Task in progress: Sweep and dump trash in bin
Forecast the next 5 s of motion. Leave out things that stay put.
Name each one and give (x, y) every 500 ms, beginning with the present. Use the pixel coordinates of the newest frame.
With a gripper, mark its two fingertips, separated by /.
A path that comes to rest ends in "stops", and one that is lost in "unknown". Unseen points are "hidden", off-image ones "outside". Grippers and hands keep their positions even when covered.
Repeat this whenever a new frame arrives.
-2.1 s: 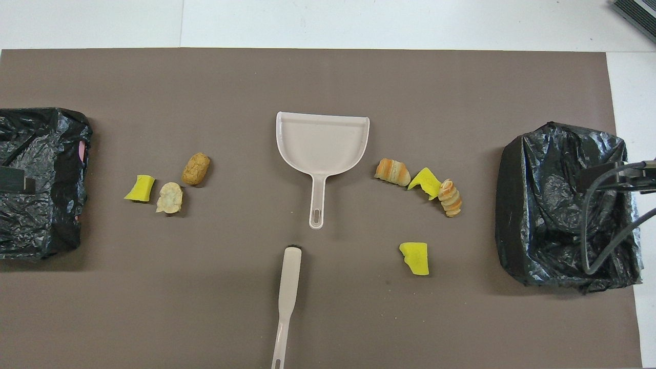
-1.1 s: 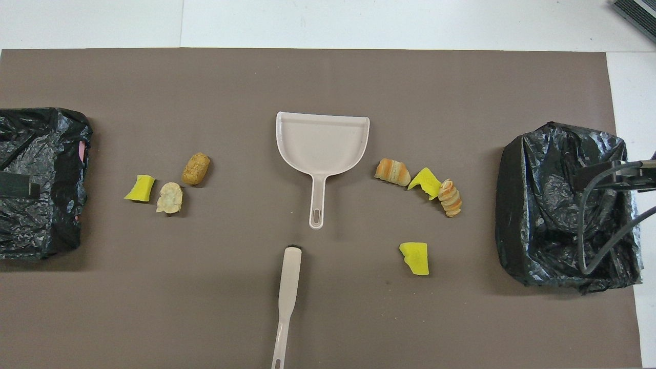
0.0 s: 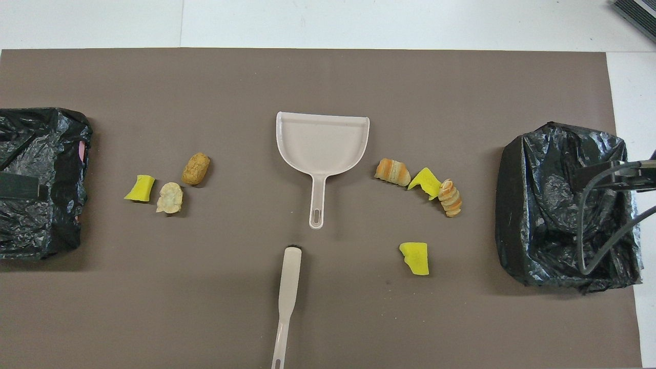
beige hand brush: (287, 303) (287, 303) (287, 303) (287, 303) (287, 303) (287, 303) (287, 303) (286, 307) (266, 291) (205, 264) (128, 222)
robot's left gripper: (39, 193)/outside (65, 209)/(3, 210) (137, 258)/(81, 250) (242, 293)/(193, 285) (295, 328)/(253, 318) (307, 346)/(268, 336) (300, 344)/(272, 337) (282, 347)/(271, 344) (266, 327)/(254, 326) (213, 300)/(199, 301) (134, 261)/(119, 261)
robot's right gripper: (636, 185)/(577, 184) (636, 185)/(577, 184) (634, 185)/(575, 185) (632, 184)/(573, 187) (629, 183)/(572, 190) (624, 185)/(568, 192) (622, 187)/(566, 193) (621, 187)/(565, 194) (614, 187)/(559, 195) (599, 186)/(544, 196) (532, 175)/(480, 179)

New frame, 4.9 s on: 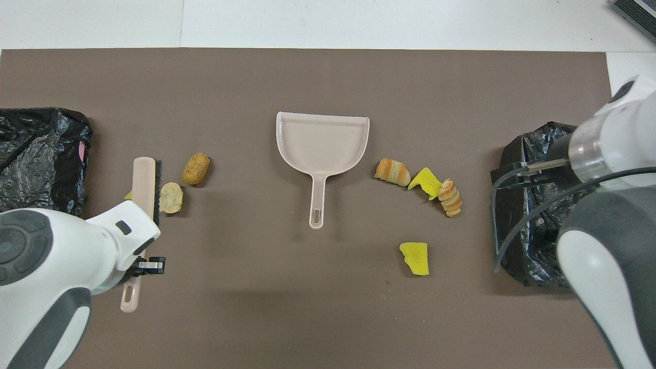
beige hand brush: (140, 229) (79, 194) (86, 204) (100, 215) (102, 216) (102, 216) (103, 216) (104, 215) (126, 217) (157, 218) (149, 213)
beige dustpan: (322, 154) (322, 154) (322, 154) (322, 154) (322, 154) (322, 154) (323, 151) (327, 140) (335, 140) (334, 164) (330, 201)
yellow sponge scrap: (140, 189) (140, 189) (140, 189) (140, 189) (140, 189) (140, 189) (140, 189) (140, 189) (151, 187) (175, 185) (184, 183)
striped croissant piece: (170, 198) (170, 198) (170, 198) (170, 198) (170, 198) (170, 198) (170, 198) (170, 198) (175, 199) (187, 203) (192, 203)
robot's left gripper: (147, 268)/(132, 268) (84, 234)/(69, 234) (90, 241)/(77, 242) (101, 250)/(88, 250) (103, 250)/(90, 251) (103, 250)/(91, 250) (103, 249)/(91, 249) (104, 248)/(91, 249) (128, 251)/(116, 251) (169, 252)/(157, 253) (156, 239)/(144, 242)
robot's right gripper: (553, 175)/(499, 182) (454, 174)/(405, 173) (383, 176)/(337, 172) (345, 181)/(304, 175) (335, 193)/(297, 188) (333, 199)/(304, 196) (326, 199)/(308, 197) (329, 190)/(316, 190) (363, 179)/(350, 183) (377, 192)/(367, 203) (378, 203)/(375, 216)

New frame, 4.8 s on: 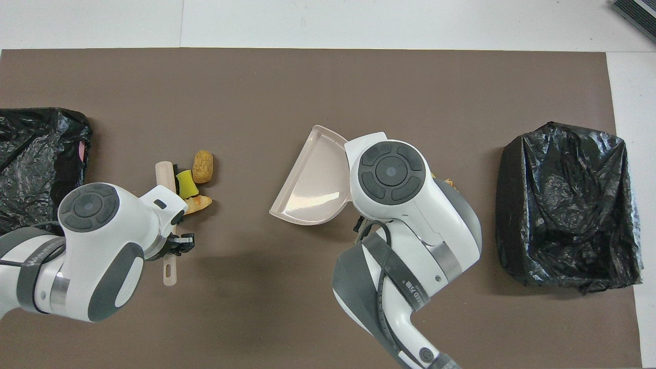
beige hand brush: (168, 218) (129, 208) (161, 212) (193, 217) (246, 235) (281, 247) (253, 224) (202, 181) (206, 176) (237, 206) (273, 236)
beige dustpan: (328, 184) (332, 218) stops
yellow sponge scrap: (186, 184) (182, 181) (195, 181) (211, 181) (283, 193) (331, 201) (330, 201) (330, 201) (330, 201) (333, 204) (339, 211)
striped croissant piece: (195, 205) (190, 201) (201, 201) (215, 202) (282, 217) (325, 225) (321, 222) (321, 222) (321, 222) (323, 224) (327, 227)
golden-brown oval nugget: (203, 167) (202, 167) (211, 166) (222, 165) (237, 164) (241, 163) (241, 163) (241, 163) (249, 167) (276, 185) (312, 210)
robot's left gripper: (178, 250)/(166, 252) (140, 239)/(128, 242) (172, 243)/(161, 244) (198, 248)/(187, 249) (258, 269)/(247, 269) (297, 279)/(285, 279) (255, 259)/(243, 259) (188, 209)/(176, 205) (196, 204)/(185, 200) (236, 244)/(226, 239) (269, 275)/(259, 270)
robot's right gripper: (378, 197)/(371, 210) (382, 207)/(382, 221) (381, 204)/(382, 217) stops

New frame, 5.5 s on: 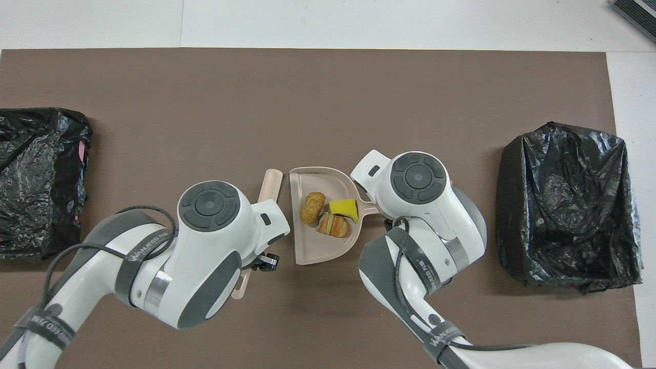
beige hand brush: (257, 231) (203, 234) (210, 250) (274, 288) (289, 299) stops
beige dustpan: (333, 213) (343, 193) (415, 163) (524, 152) (609, 177) (645, 201) (641, 213) (638, 209) (647, 204) stops
yellow sponge scrap: (344, 209) (354, 190) (424, 165) (527, 157) (610, 179) (643, 197) (627, 209) (602, 203) (610, 198) (604, 193) (594, 190)
striped croissant piece: (333, 224) (342, 207) (409, 181) (508, 172) (592, 194) (625, 213) (603, 224) (567, 218) stops
golden-brown oval nugget: (313, 208) (320, 187) (386, 158) (489, 149) (570, 174) (599, 193) (570, 202) (539, 196) stops
robot's left gripper: (255, 264)/(244, 261) (204, 273)/(191, 272) (214, 286)/(201, 286) (279, 324)/(267, 324) (299, 337)/(287, 338) (298, 337)/(287, 337) (295, 340)/(283, 340) (295, 337)/(282, 338) (306, 319)/(266, 324) (259, 253)/(219, 262) (179, 220)/(138, 229)
robot's right gripper: (385, 199)/(387, 212) (400, 180)/(401, 193) (484, 154)/(484, 169) (595, 152)/(594, 167) outside outside outside outside outside outside outside

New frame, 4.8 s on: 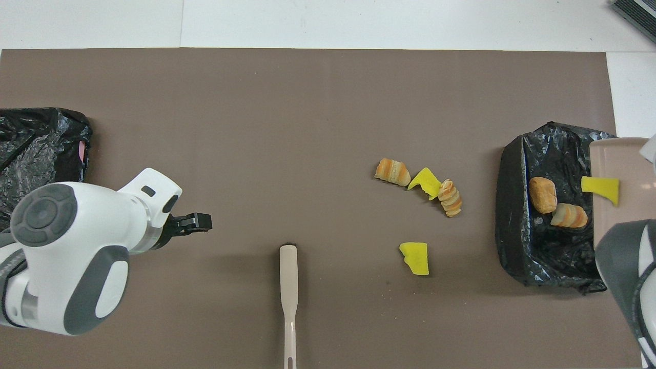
beige dustpan: (644, 197) (649, 204) (636, 211) (582, 201) (530, 180) (461, 165) (391, 157) (322, 153) (298, 151) stops
yellow sponge scrap: (602, 189) (585, 194) (594, 198) hidden (594, 198) stops
robot's left gripper: (206, 226)/(165, 235) (127, 205)/(83, 213) (79, 179)/(27, 186) (42, 173)/outside (30, 165)/outside (16, 165)/outside stops
robot's right gripper: outside outside outside outside (599, 218)/(586, 229) (499, 211)/(485, 216) (404, 200)/(389, 201) (322, 195)/(309, 194) (301, 194)/(285, 194) (312, 193)/(270, 191) (319, 240)/(275, 238)

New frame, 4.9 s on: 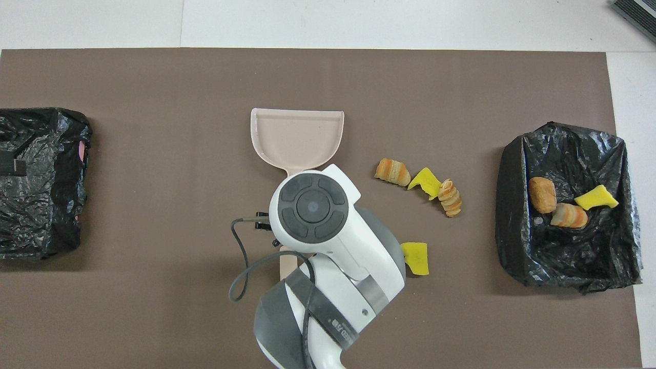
beige hand brush: (289, 302) (289, 302) (289, 302) (289, 302) (290, 302) (294, 307) (323, 290) (379, 255) (427, 227) (462, 212) (476, 216)
robot's left gripper: (17, 168)/outside (17, 167)/outside (20, 168)/outside (21, 169)/outside (21, 169)/outside (24, 168)/outside (87, 139)/(29, 140) (192, 128)/(143, 125) (286, 167)/(247, 159) (305, 189)/(268, 181) (308, 197)/(273, 189)
robot's right gripper: (319, 226)/(274, 223) (314, 292)/(269, 293) (316, 329)/(273, 331) (313, 332)/(275, 334) (302, 333)/(284, 334) (301, 338)/(290, 339) (326, 324)/(313, 324) (379, 286)/(368, 283) (428, 255)/(417, 253) (468, 239)/(456, 237) (489, 242)/(478, 242)

